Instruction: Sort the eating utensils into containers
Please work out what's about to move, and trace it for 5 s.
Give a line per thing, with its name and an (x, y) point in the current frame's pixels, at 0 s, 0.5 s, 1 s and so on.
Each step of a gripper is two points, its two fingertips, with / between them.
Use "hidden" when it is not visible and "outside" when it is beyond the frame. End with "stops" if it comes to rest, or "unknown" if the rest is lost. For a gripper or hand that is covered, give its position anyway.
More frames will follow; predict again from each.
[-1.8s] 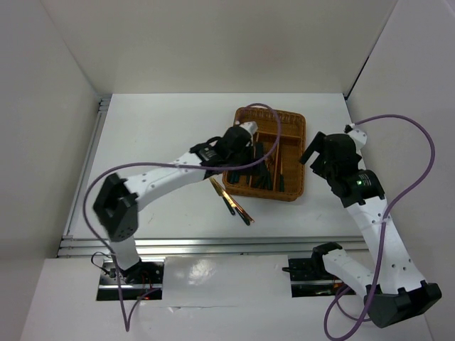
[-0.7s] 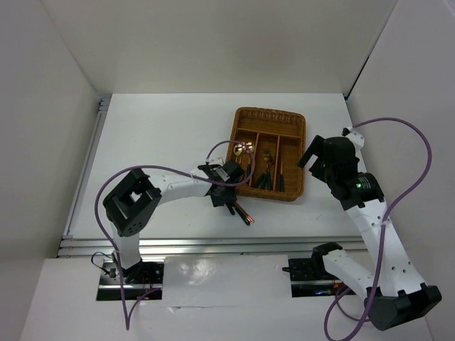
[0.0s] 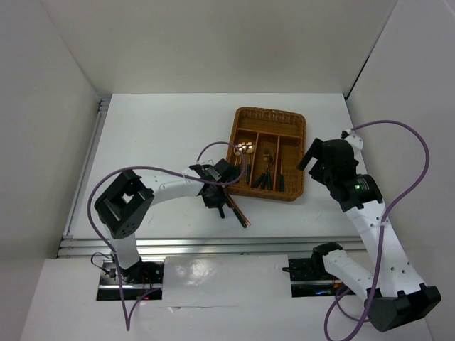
gold knife with dark green handle: (217, 197) (219, 172) (271, 151) (286, 161) (284, 173) stops
gold knife with dark green handle: (232, 207) (232, 207) (232, 207) (232, 207) (232, 207) (232, 207) (232, 207) (229, 208) (226, 211) (220, 196) (266, 156)
robot's left gripper: (218, 206)/(221, 205) (218, 180)/(221, 180) (269, 169)/(272, 170) (284, 172)/(288, 172) (273, 174)/(285, 174) (229, 194)/(242, 190) (229, 208)/(239, 205) (230, 212)/(232, 211) (226, 214)/(228, 214) (218, 199)/(221, 198) (269, 166)/(271, 167)

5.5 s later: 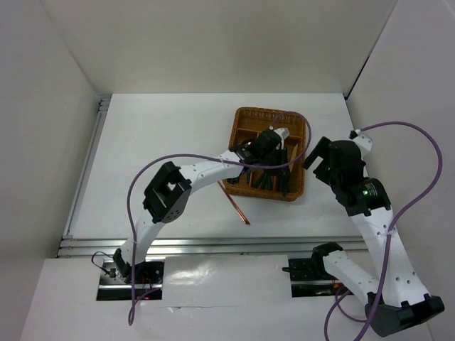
copper chopstick: (232, 201) (232, 201) (232, 201) (232, 201) (232, 201) (228, 200) (218, 202) (217, 203) (215, 203) (214, 201) (214, 189)
robot's left gripper: (288, 175)/(290, 175) (280, 165)/(293, 164) (249, 170)/(264, 169) (232, 203)/(241, 201) (229, 206)/(236, 205) (226, 206)/(232, 205) (212, 209)/(222, 207) (215, 208)/(223, 207) (214, 212)/(219, 210) (216, 212)/(217, 212) (215, 201)/(215, 201)
robot's right gripper: (308, 159)/(332, 173) (307, 160)/(330, 174) (305, 160)/(329, 174) (300, 160)/(324, 174) (301, 162)/(324, 175) (302, 161)/(326, 175) (301, 164)/(325, 177) (301, 165)/(325, 178) (303, 167)/(326, 180) (303, 168)/(326, 181) (298, 166)/(322, 179)

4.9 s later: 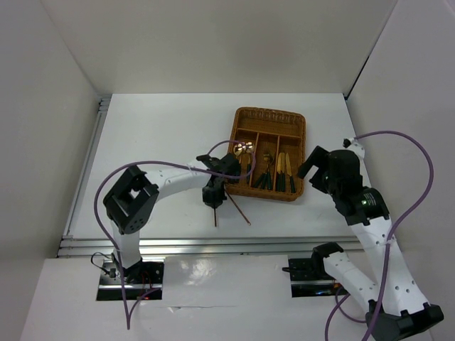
copper chopstick: (214, 198) (215, 149) (241, 121) (256, 109) (267, 123) (268, 128) stops
robot's left gripper: (214, 206)/(215, 206) (217, 157)/(217, 157) (245, 131)/(246, 131) (265, 114)/(265, 114) (274, 127)/(274, 126) (271, 129)/(273, 118) (253, 111)/(262, 98) (221, 186)/(234, 178) (225, 212)/(237, 206) (232, 211)/(243, 203) (236, 214)/(243, 208)
robot's right gripper: (300, 167)/(324, 180) (293, 162)/(316, 174) (293, 145)/(316, 158) (296, 135)/(320, 148) (296, 144)/(320, 159) (294, 149)/(317, 164) (300, 140)/(324, 155) (299, 142)/(324, 156) (296, 146)/(321, 158) stops

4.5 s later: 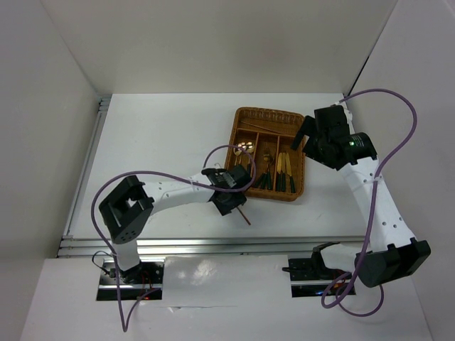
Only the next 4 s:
copper chopstick: (233, 202) (233, 202) (230, 202) (216, 198) (211, 146) (247, 123) (264, 126) stops
robot's left gripper: (230, 211)/(241, 204) (236, 213)/(244, 207) (238, 215)/(240, 214) (221, 218)/(222, 217) (224, 167)/(225, 167) (259, 135)/(260, 133) (279, 127)/(280, 124) (280, 134)/(284, 125) (236, 100)/(252, 89)
robot's right gripper: (295, 146)/(320, 159) (295, 147)/(321, 159) (296, 148)/(321, 161) (296, 148)/(321, 161) (292, 145)/(317, 158) (299, 147)/(323, 161) (305, 153)/(329, 169) (302, 158)/(327, 174) (300, 148)/(326, 159)

